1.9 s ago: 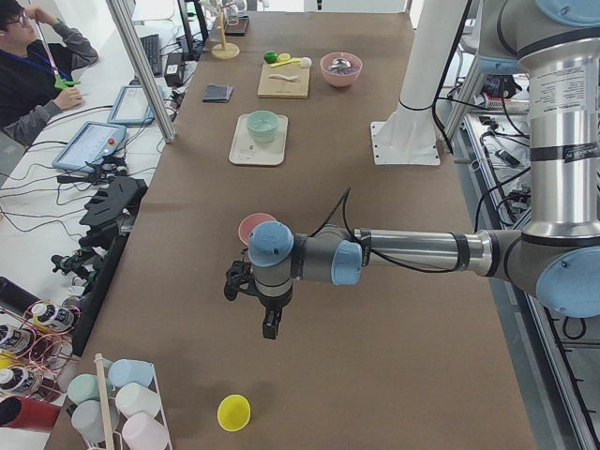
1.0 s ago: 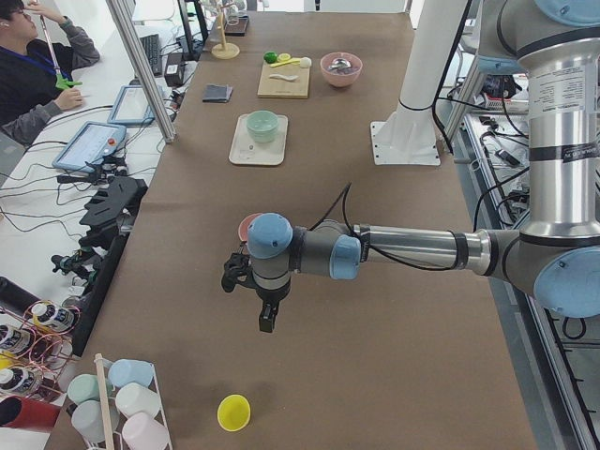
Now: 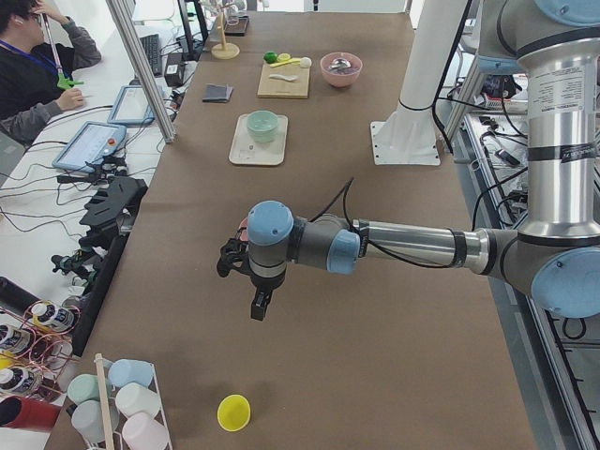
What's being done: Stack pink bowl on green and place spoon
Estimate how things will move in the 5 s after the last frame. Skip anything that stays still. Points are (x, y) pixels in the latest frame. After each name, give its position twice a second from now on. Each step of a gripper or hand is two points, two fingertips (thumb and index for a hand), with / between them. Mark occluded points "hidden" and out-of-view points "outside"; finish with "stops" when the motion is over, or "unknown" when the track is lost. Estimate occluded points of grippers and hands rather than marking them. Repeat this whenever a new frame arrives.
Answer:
small pink bowl: (258, 231) hidden (258, 231) (258, 231) (258, 231) (258, 231) (258, 231) (258, 231) (257, 224) (257, 208) (259, 168)
human hand on the left: (39, 12)/(31, 8) (41, 11)/(31, 6) (42, 11)/(33, 6) (42, 11)/(34, 6) (43, 11)/(35, 6) (43, 11)/(36, 6) (44, 10)/(37, 4) (45, 8)/(38, 3) (51, 9)/(45, 4) (61, 12)/(55, 5) (63, 14)/(57, 9)
robot's left gripper: (261, 314)/(272, 283) (255, 309)/(268, 279) (228, 289)/(246, 262) (209, 292)/(229, 265) (219, 276)/(234, 250) (243, 259)/(252, 234) (248, 259)/(255, 237) (251, 252)/(254, 244) (253, 248)/(254, 244) (252, 227)/(252, 226) (247, 174)/(247, 173)
robot's right gripper: (317, 10)/(316, 3) (313, 8)/(311, 1) (300, 4)/outside (296, 4)/outside (293, 18)/(290, 10) (292, 40)/(291, 32) stops

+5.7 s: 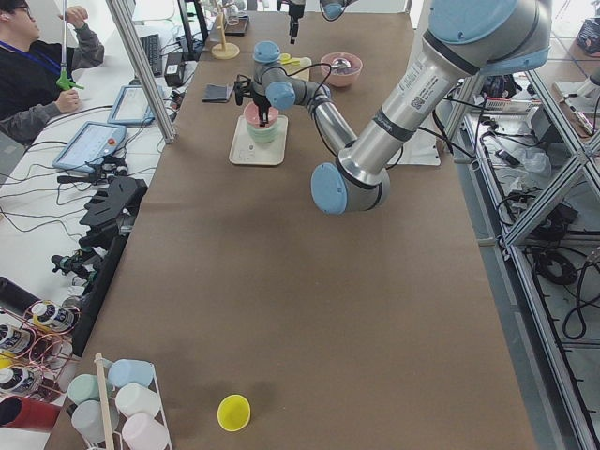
green-handled reacher tool: (64, 53) (59, 54) (55, 54) (51, 56) (47, 59) (44, 62) stops
human hand on the left: (65, 18)/(60, 15) (58, 20)/(53, 18) (51, 22)/(46, 21) (46, 25)/(40, 24) (42, 29)/(35, 27) stops
human hand on the right: (67, 90)/(78, 91) (65, 89)/(76, 91) (64, 88)/(75, 90) (61, 87)/(71, 87) (55, 85)/(65, 80) (49, 82)/(59, 73) (49, 82)/(61, 73) (50, 82)/(62, 73) (49, 82)/(61, 73) (48, 81)/(59, 72) (47, 81)/(56, 71)
robot's left gripper: (262, 125)/(262, 125) (261, 126)/(261, 126) (264, 129)/(264, 128) (266, 129)/(266, 128) (264, 130)/(264, 130) (264, 132)/(264, 131) (263, 132)/(263, 131) (263, 132)/(263, 131) (264, 132)/(264, 131) (262, 134)/(261, 123) (258, 141)/(260, 123)

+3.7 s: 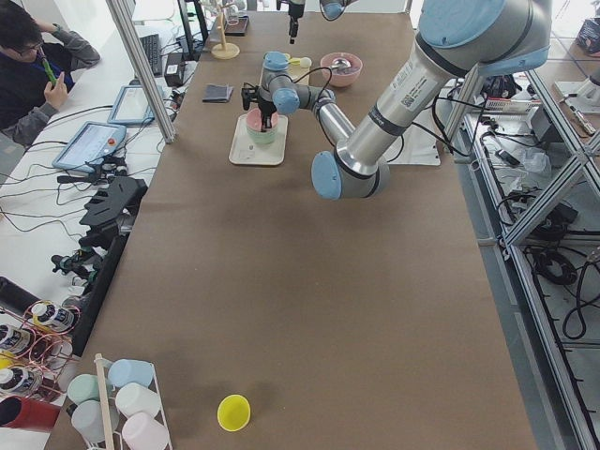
robot's left gripper: (264, 132)/(264, 131) (263, 133)/(263, 130) (261, 134)/(260, 117) (250, 154)/(256, 136) (212, 222)/(230, 200) (196, 328)/(219, 293) (216, 358)/(237, 320) (218, 361)/(239, 324) stops
robot's right gripper: (292, 43)/(291, 35) (292, 44)/(291, 35) (292, 44)/(291, 36) (290, 49)/(290, 42) (287, 65)/(289, 57) (286, 73)/(290, 64) (281, 78)/(285, 69) (281, 78)/(283, 72) stops

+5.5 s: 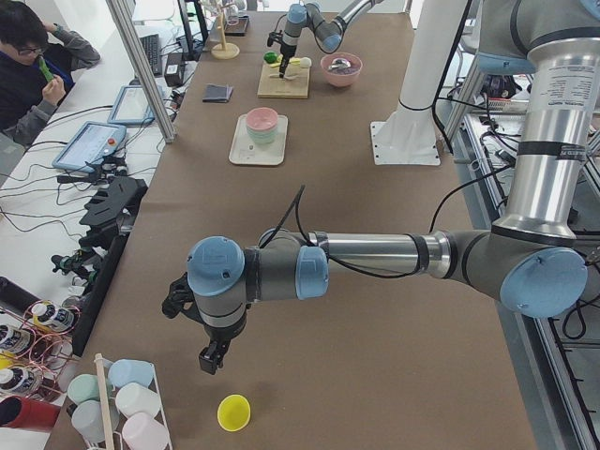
white spoon: (284, 77) (284, 76) (279, 73) (274, 74) (270, 90) (265, 106) (264, 111) (263, 113) (262, 114) (260, 116) (258, 117)
human hand on the left: (42, 31)/(36, 27) (42, 31)/(36, 27) (42, 31)/(36, 27) (42, 31)/(35, 27) (40, 32)/(34, 28) (39, 33)/(32, 29) (38, 33)/(32, 30) (38, 34)/(32, 30) (38, 35)/(32, 31) (48, 47)/(44, 47) (57, 59)/(57, 64)
robot's left gripper: (219, 363)/(240, 325) (219, 363)/(240, 326) (219, 363)/(240, 326) (219, 363)/(240, 325) (219, 363)/(240, 325) (223, 366)/(243, 328) (227, 368)/(247, 330) (228, 369)/(248, 331) (228, 369)/(248, 331) (229, 370)/(248, 332) (232, 362)/(245, 323)
robot's right gripper: (281, 77)/(283, 74) (281, 77)/(282, 75) (278, 73)/(279, 72) (269, 73)/(270, 72) (262, 95)/(262, 94) (260, 109)/(260, 108) (259, 111)/(259, 110) (258, 111)/(259, 110) (257, 112)/(260, 109) (250, 111)/(261, 99) (245, 94)/(252, 81)

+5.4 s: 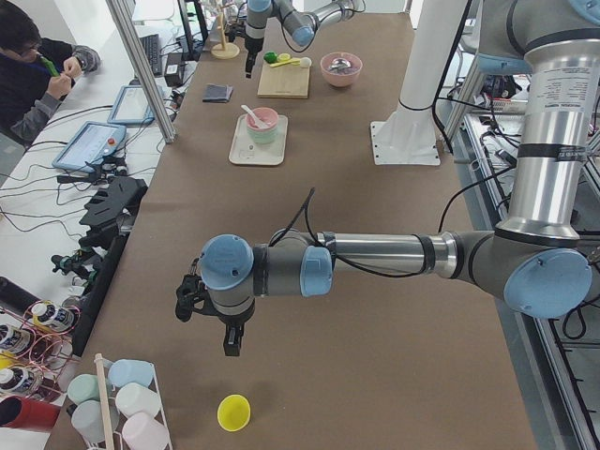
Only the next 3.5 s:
robot's left gripper: (237, 341)/(243, 304) (243, 332)/(250, 298) (245, 329)/(252, 295) (249, 331)/(255, 297) (254, 335)/(259, 301) (257, 342)/(262, 307) (258, 343)/(262, 309) (261, 346)/(265, 311)
robot's right gripper: (250, 72)/(253, 60) (259, 38)/(259, 28) (280, 17)/(278, 8) (303, 12)/(300, 4) (312, 12)/(310, 4) stops

